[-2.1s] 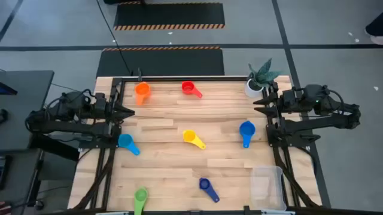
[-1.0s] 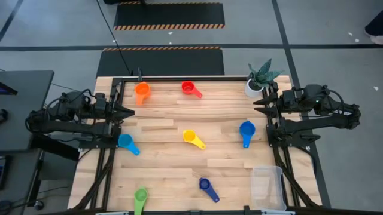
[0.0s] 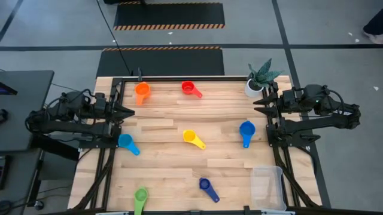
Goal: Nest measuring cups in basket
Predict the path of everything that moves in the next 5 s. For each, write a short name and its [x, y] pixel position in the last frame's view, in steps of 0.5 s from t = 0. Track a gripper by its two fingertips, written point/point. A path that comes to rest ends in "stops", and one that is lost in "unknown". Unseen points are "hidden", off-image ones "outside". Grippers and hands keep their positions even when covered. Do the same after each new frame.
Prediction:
robot's left gripper: [135, 112]/[135, 114] [139, 114]/[139, 116] [150, 118]/[150, 120] [153, 108]/[153, 109] [151, 101]/[151, 102] [137, 96]/[138, 97] [128, 89]/[130, 89] [136, 87]/[138, 88] [136, 88]/[137, 88] [135, 85]/[140, 87] [141, 86]/[145, 88]
robot's right gripper: [253, 109]/[252, 103] [253, 109]/[252, 103] [253, 108]/[252, 103] [254, 106]/[253, 101] [253, 95]/[254, 90] [243, 91]/[244, 86] [235, 81]/[237, 77] stops

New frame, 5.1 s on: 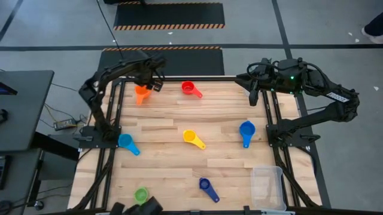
blue measuring cup: [247, 133] [247, 133] [247, 133] [247, 133] [247, 133] [247, 133] [247, 133] [247, 133] [243, 131] [226, 125] [219, 119]
robot's left gripper: [143, 88]/[148, 90] [146, 91]/[151, 94] [144, 93]/[148, 95] [150, 78]/[154, 81] [152, 80]/[156, 83] [152, 85]/[156, 89] stops
robot's right gripper: [234, 81]/[236, 77] [234, 81]/[236, 76] [234, 80]/[236, 76] [235, 82]/[236, 78] [233, 93]/[235, 89] [245, 108]/[249, 106] [249, 119]/[251, 116] [244, 124]/[245, 121] [242, 126]/[242, 122] [226, 114]/[226, 113] [223, 115]/[223, 115]

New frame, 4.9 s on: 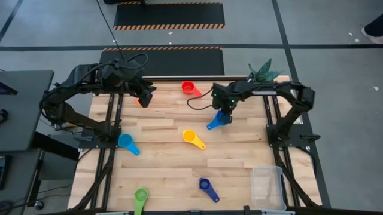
robot's left gripper: [153, 84]/[156, 88] [153, 84]/[156, 89] [152, 86]/[156, 90] [137, 83]/[142, 85] [140, 90]/[145, 91] [144, 90]/[149, 91] [144, 93]/[148, 94] [146, 97]/[151, 99] [150, 86]/[154, 87] [145, 89]/[149, 91] [144, 89]/[148, 91]
robot's right gripper: [223, 113]/[223, 113] [221, 115]/[221, 113] [217, 112]/[217, 108] [212, 100]/[212, 96] [209, 86]/[209, 81] [214, 84]/[214, 79] stops

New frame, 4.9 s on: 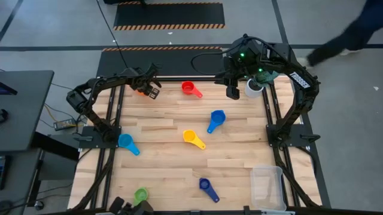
orange measuring cup: [140, 88] [139, 88] [138, 90] [144, 104] [152, 122] [156, 126] [163, 122] stops
robot's left gripper: [143, 89]/[147, 91] [145, 92]/[148, 94] [147, 94]/[148, 95] [153, 105]/[153, 106] [164, 122]/[165, 122] [167, 128]/[168, 128] [173, 123]/[174, 124] [171, 124]/[172, 124] [172, 123]/[172, 123] [171, 122]/[174, 124] [173, 112]/[176, 115]
robot's right gripper: [214, 84]/[214, 79] [214, 84]/[214, 79] [214, 84]/[214, 79] [215, 80]/[216, 75] [216, 78]/[216, 74] [216, 78]/[216, 74] [218, 81]/[218, 75] [218, 82]/[219, 75] [218, 82]/[219, 75] [219, 82]/[219, 75] [221, 90]/[221, 84]

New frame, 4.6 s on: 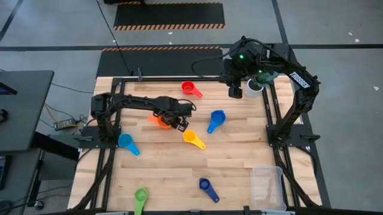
blue measuring cup: [217, 120] [217, 120] [217, 120] [217, 120] [217, 120] [216, 120] [213, 117] [204, 105] [194, 94] [189, 93] [189, 93]
robot's left gripper: [171, 123]/[174, 125] [171, 108]/[175, 110] [156, 98]/[159, 101] [133, 93]/[137, 96] [126, 91]/[129, 94] [126, 92]/[129, 94] [126, 92]/[129, 94] [126, 100]/[130, 103] [141, 116]/[144, 118] [144, 122]/[147, 124] [143, 121]/[147, 123]
robot's right gripper: [219, 82]/[219, 75] [221, 93]/[220, 86] [226, 107]/[224, 101] [220, 121]/[218, 116] [222, 126]/[220, 121] [219, 124]/[217, 119] [217, 123]/[216, 120] [207, 108]/[207, 108] [198, 96]/[198, 96] [192, 100]/[192, 100] [191, 100]/[191, 100]

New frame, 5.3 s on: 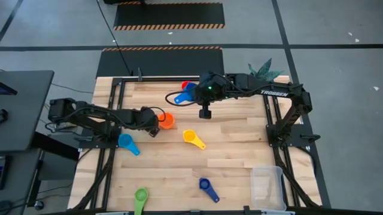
blue measuring cup: [189, 93] [188, 93] [177, 102] [168, 109] [166, 114] [168, 117] [169, 120] stops
robot's left gripper: [149, 121]/[152, 124] [158, 123]/[161, 125] [151, 125]/[153, 127] [138, 122]/[141, 125] [122, 109]/[126, 112] [119, 104]/[122, 107] [118, 104]/[122, 107] [117, 112]/[120, 115] [121, 111]/[124, 114] [137, 105]/[140, 108] [157, 86]/[159, 89]
robot's right gripper: [191, 100]/[191, 99] [191, 101]/[191, 100] [181, 109]/[181, 108] [167, 115]/[167, 115] [166, 118]/[166, 118] [168, 122]/[168, 122] [166, 124]/[168, 121] [166, 103]/[167, 101] [182, 92]/[183, 92] [185, 86]/[186, 83] [191, 70]/[192, 66]

